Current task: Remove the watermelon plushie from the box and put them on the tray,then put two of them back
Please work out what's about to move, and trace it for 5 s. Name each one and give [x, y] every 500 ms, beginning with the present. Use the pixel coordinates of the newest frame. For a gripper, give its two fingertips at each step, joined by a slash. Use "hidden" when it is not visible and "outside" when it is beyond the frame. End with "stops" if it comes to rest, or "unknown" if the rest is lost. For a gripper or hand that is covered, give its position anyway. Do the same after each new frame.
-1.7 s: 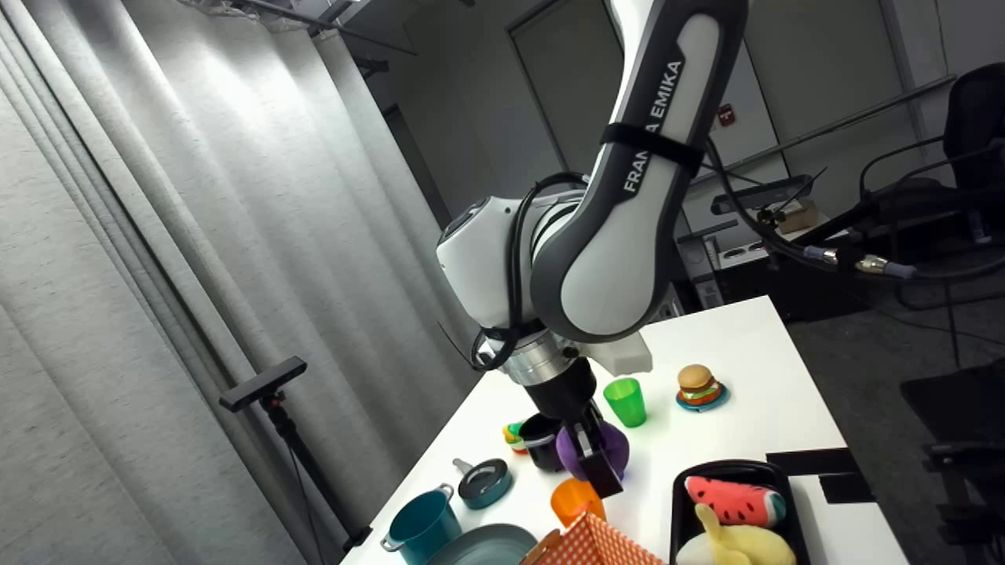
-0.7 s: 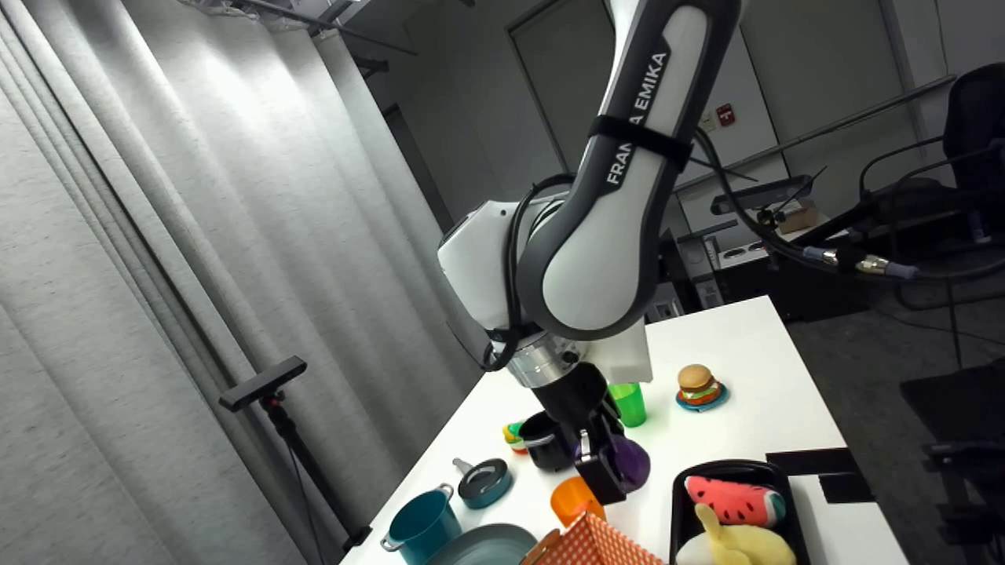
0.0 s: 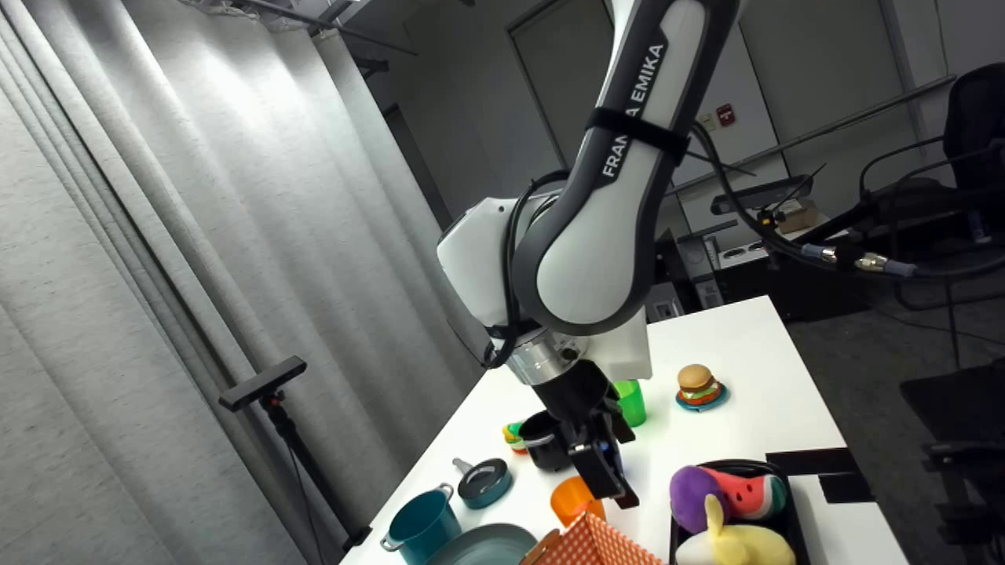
gripper: [628, 441]/[630, 500] [628, 441]/[630, 501] [627, 447]/[626, 507] [707, 469]/[716, 531] [705, 466]/[714, 528] [707, 465]/[716, 527] [707, 483]/[717, 547] [706, 510]/outside [712, 521]/outside [714, 543]/outside [713, 560]/[713, 561]

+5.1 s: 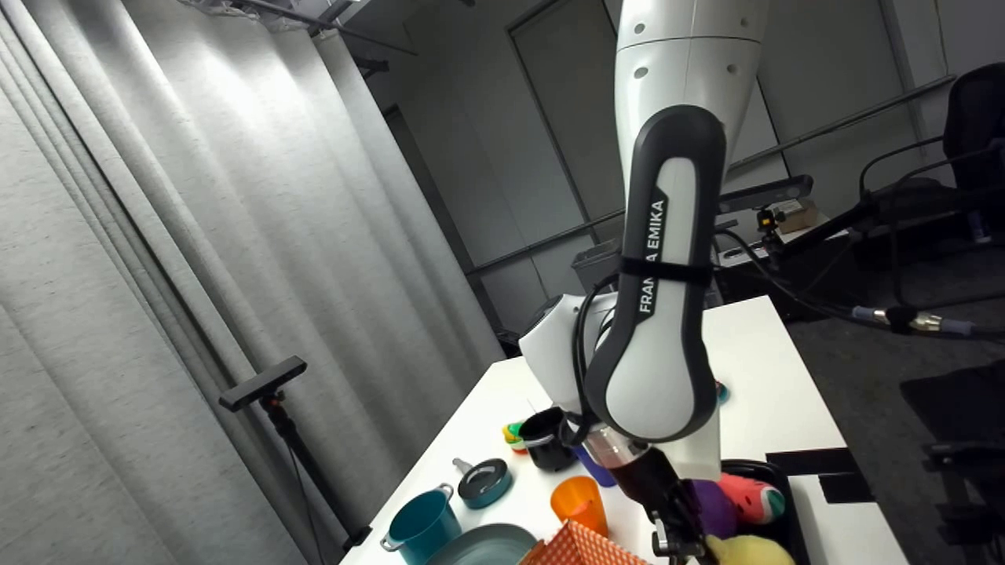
yellow banana plushie: [735, 559] [710, 541] [658, 515] [620, 526] [582, 537] [561, 551] hidden hidden hidden hidden hidden
gripper: [711, 560]/[711, 561] [687, 536]/[687, 537] [635, 483]/[635, 484] [582, 458]/[582, 459] [534, 490]/[534, 491] [531, 538]/[531, 539] [537, 514]/[541, 563] [553, 478]/[558, 557] [612, 457]/[608, 530] [681, 453]/[666, 522] [741, 456]/[723, 520]

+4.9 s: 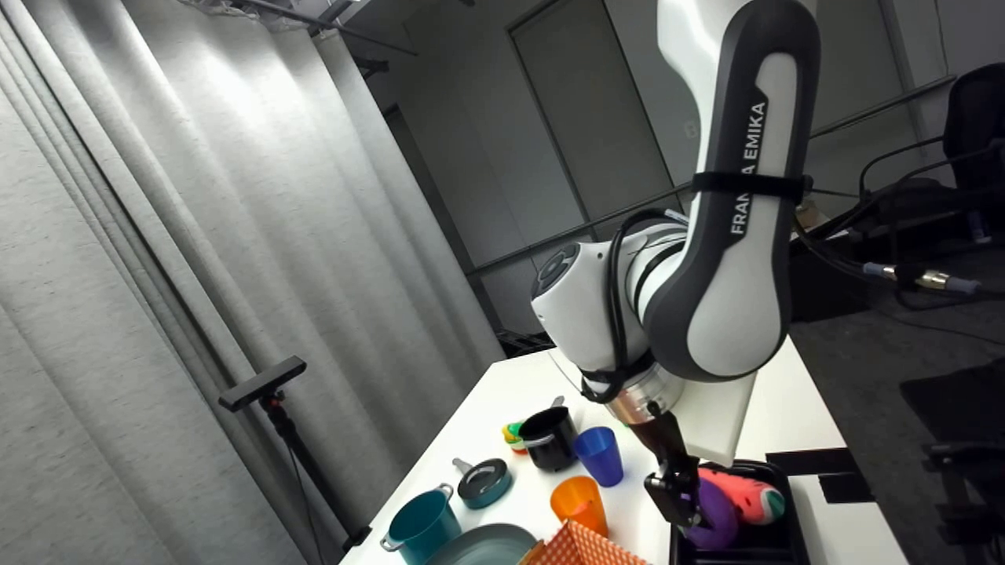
watermelon slice plushie: [740, 498] [740, 498] [740, 498] [740, 498] [740, 498] [740, 499] [742, 501] [733, 497] [708, 476] [658, 439] [612, 467]
gripper: [726, 457]/[707, 522] [772, 451]/[753, 512] [770, 441]/[751, 499] [757, 445]/[742, 502] [754, 471]/[740, 529] [762, 478]/[749, 536] [761, 498]/[755, 526] [755, 507]/[753, 512] [728, 481]/[726, 486] [678, 440]/[677, 445] [624, 446]/[624, 451]

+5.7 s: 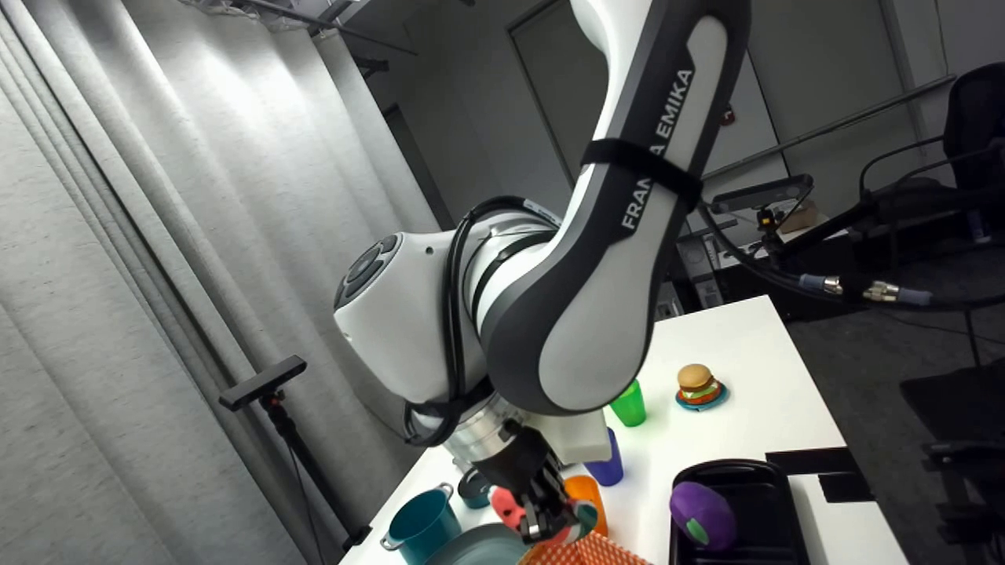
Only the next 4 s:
watermelon slice plushie: [543, 515] [550, 547] [551, 554] [612, 547] [633, 545] stops
gripper: [568, 511]/[568, 518] [574, 540]/[576, 548] [575, 543]/[580, 563] [568, 517]/outside [569, 492]/outside [604, 458]/[613, 530] [637, 429]/[642, 493] [652, 415]/[653, 476] [661, 408]/[661, 467]

